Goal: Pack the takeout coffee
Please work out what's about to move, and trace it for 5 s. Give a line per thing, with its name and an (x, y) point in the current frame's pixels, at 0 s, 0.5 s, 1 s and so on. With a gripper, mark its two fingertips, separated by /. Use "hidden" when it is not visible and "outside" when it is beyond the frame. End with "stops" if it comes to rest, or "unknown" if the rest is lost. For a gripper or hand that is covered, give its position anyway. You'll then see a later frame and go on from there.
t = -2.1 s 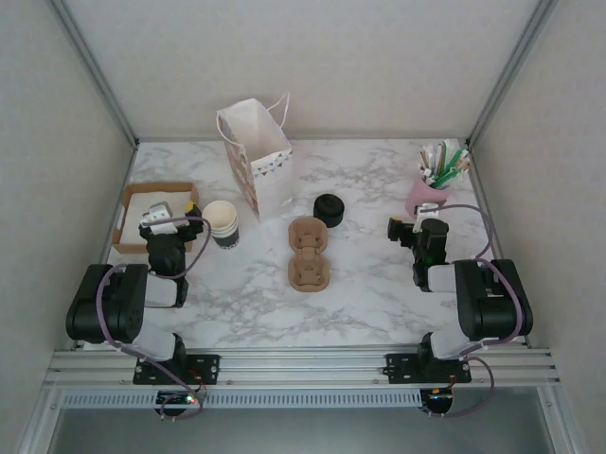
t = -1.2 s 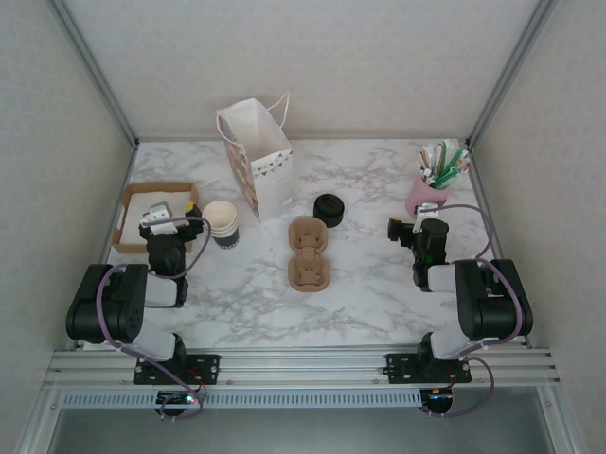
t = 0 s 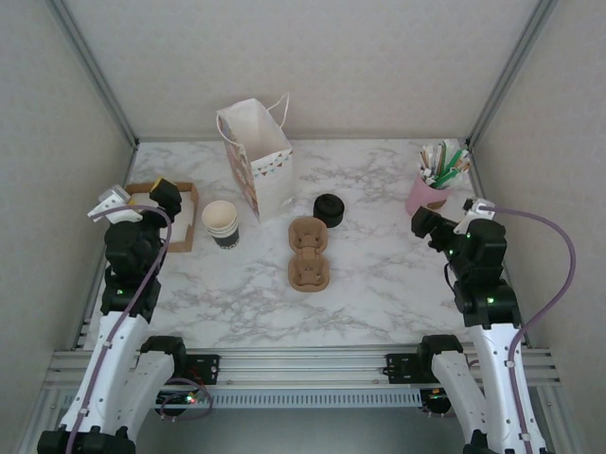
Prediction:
stack of paper cups: (223, 225) (223, 225) (223, 225) (223, 225) (224, 225) (223, 226) (229, 223) (237, 221) stops
green paper cup: (221, 219) (221, 219) (221, 219) (221, 219) (222, 219) (223, 218) (229, 215) (237, 213) stops
robot's left gripper: (133, 199)/(161, 179) (173, 207)/(194, 189) (189, 213)/(207, 204) (198, 220)/(207, 216) (201, 221)/(206, 219) (202, 217)/(203, 216) (212, 214)/(212, 213) (219, 209)/(219, 209) stops
robot's right gripper: (423, 209)/(457, 223) (402, 225)/(429, 241) (390, 235)/(413, 250) (385, 236)/(406, 248) (383, 237)/(404, 248) (381, 238)/(401, 249) (369, 236)/(387, 247) (310, 233)/(323, 242) (275, 219)/(283, 225) (259, 218)/(265, 225) (253, 218)/(259, 225)

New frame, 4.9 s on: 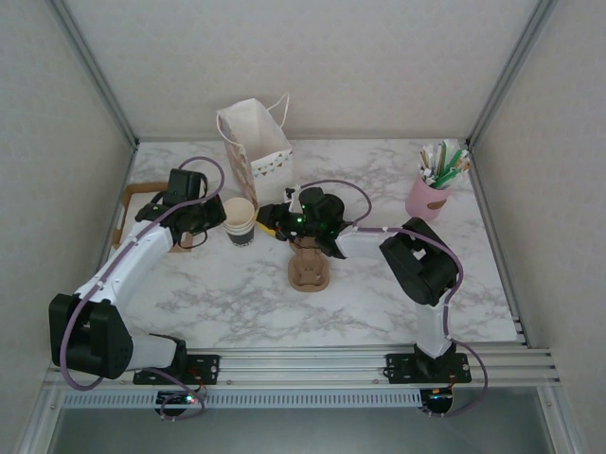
stack of paper cups: (240, 223) (238, 224) (234, 224) (232, 225) (230, 226) (228, 227) (223, 229) (229, 232) (232, 232) (238, 228) (246, 224)
green paper cup: (239, 216) (237, 216) (234, 216) (232, 218) (231, 218) (229, 219) (228, 221) (229, 223) (228, 222) (233, 218) (241, 215)
robot's left gripper: (220, 213)/(220, 213) (219, 215)/(220, 214) (214, 214)/(215, 214) (215, 215)/(215, 214) (214, 213)/(214, 213) (213, 215)/(213, 215) (217, 211)/(217, 211) (213, 212)/(213, 211) (204, 224)/(212, 217) (198, 224)/(212, 210) (217, 207)/(230, 197)
robot's right gripper: (254, 218)/(259, 224) (253, 219)/(258, 226) (251, 217)/(257, 225) (249, 221)/(257, 228) (247, 220)/(257, 229) (245, 222)/(257, 231) (247, 231)/(261, 241) (247, 227)/(264, 236) (243, 223)/(260, 231) (243, 224)/(259, 231) (240, 230)/(261, 230)

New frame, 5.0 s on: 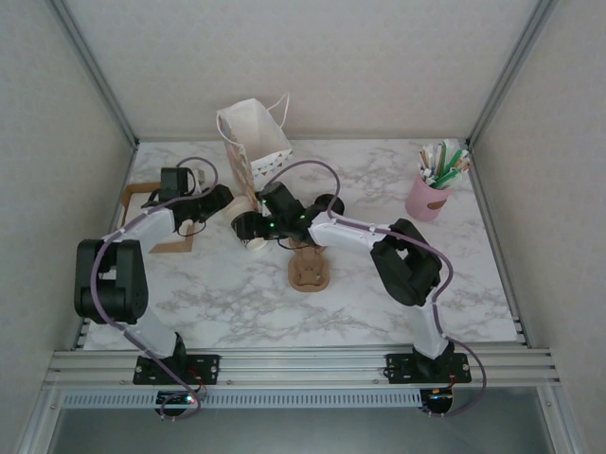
stack of paper cups: (246, 224) (242, 225) (240, 228) (238, 232) (235, 235) (236, 235) (236, 238) (241, 243) (243, 247) (227, 241) (222, 235)
green paper cup: (241, 215) (237, 216) (234, 218) (231, 223) (227, 226) (228, 225) (229, 229) (233, 236) (233, 241) (219, 235) (216, 228)
robot's left gripper: (216, 207)/(230, 197) (219, 207)/(232, 197) (205, 203)/(219, 192) (203, 198)/(216, 186) (201, 186)/(215, 177) (216, 206)/(224, 201) (221, 209)/(227, 206) (227, 216)/(234, 213) (234, 221)/(234, 221) (219, 216)/(220, 215) (220, 211)/(220, 211)
robot's right gripper: (240, 230)/(261, 230) (240, 245)/(263, 239) (239, 243)/(258, 238) (244, 255)/(261, 248) (242, 259)/(255, 250) (243, 257)/(251, 248) (245, 261)/(252, 252) (252, 266)/(257, 257) (259, 269)/(263, 259) (254, 251)/(269, 238) (252, 238)/(274, 234)

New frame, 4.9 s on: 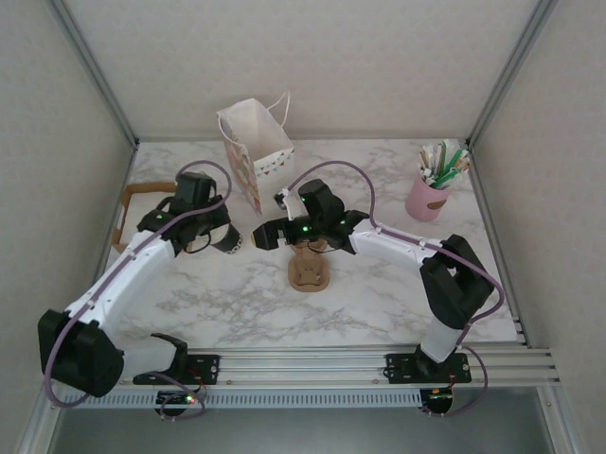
stack of paper cups: (222, 236) (224, 235) (225, 236) (229, 236) (230, 234) (231, 234) (233, 233) (233, 232) (231, 234) stops
green paper cup: (215, 228) (222, 226) (223, 227) (226, 227) (227, 226) (228, 226) (230, 225) (230, 225) (229, 226) (227, 225) (233, 213)
robot's left gripper: (218, 210)/(219, 210) (221, 216)/(231, 213) (223, 219)/(234, 216) (232, 219)/(233, 219) (235, 216)/(236, 216) (234, 219)/(240, 218) (238, 219)/(238, 219) (238, 217)/(238, 217) (237, 216)/(237, 216) (234, 213)/(235, 213) (233, 192)/(234, 191)
robot's right gripper: (253, 239)/(274, 234) (254, 235)/(275, 236) (255, 231)/(274, 236) (254, 228)/(268, 235) (251, 226)/(261, 235) (251, 226)/(261, 236) (251, 227)/(261, 237) (249, 227)/(256, 238) (241, 223)/(248, 234) (241, 227)/(248, 239) (244, 223)/(255, 235)

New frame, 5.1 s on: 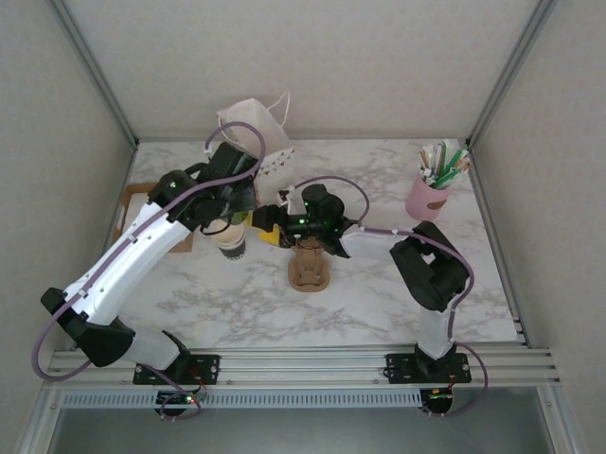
green paper cup: (234, 210) (264, 244) (264, 294) (260, 289) stops
robot's left gripper: (239, 192)/(240, 192) (279, 246)/(279, 246) (276, 285)/(277, 285) (280, 289)/(281, 289) (269, 278)/(294, 282) (237, 241)/(273, 235) (233, 249)/(265, 241) (231, 249)/(261, 240) stops
robot's right gripper: (248, 223)/(260, 235) (308, 209)/(328, 220) (342, 218)/(367, 230) (345, 228)/(372, 240) (340, 219)/(369, 227) (327, 203)/(357, 203) (320, 205)/(348, 201) (318, 204)/(344, 200) stops

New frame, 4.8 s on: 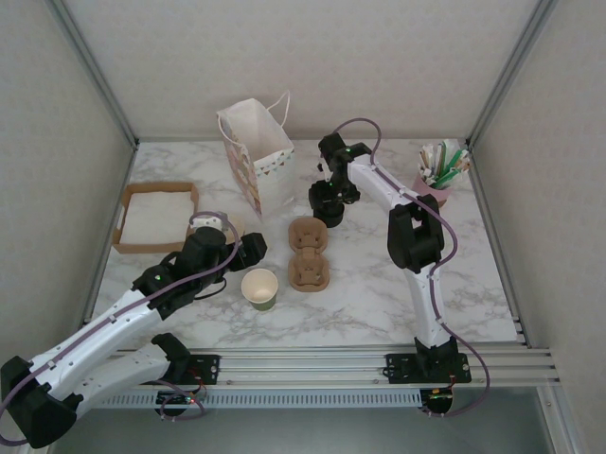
black cup lid: (329, 206) (329, 206) (329, 206) (329, 206) (330, 207) (334, 208) (334, 208) (323, 218) (284, 255) (269, 279) (261, 284)
robot's left gripper: (229, 248)/(259, 238) (229, 248)/(259, 238) (228, 248)/(258, 238) (228, 248)/(258, 238) (227, 248)/(257, 238) (226, 247)/(257, 238) (216, 241)/(245, 231) (195, 239)/(224, 225) (180, 247)/(211, 230) (151, 241)/(180, 224) (150, 245)/(182, 228)
robot's right gripper: (318, 206)/(342, 202) (319, 205)/(342, 202) (319, 205)/(343, 201) (319, 207)/(341, 204) (322, 206)/(342, 203) (327, 206)/(348, 205) (331, 204)/(352, 203) (314, 215)/(336, 210) (276, 262)/(294, 248) (260, 284)/(277, 264) (255, 286)/(273, 266)

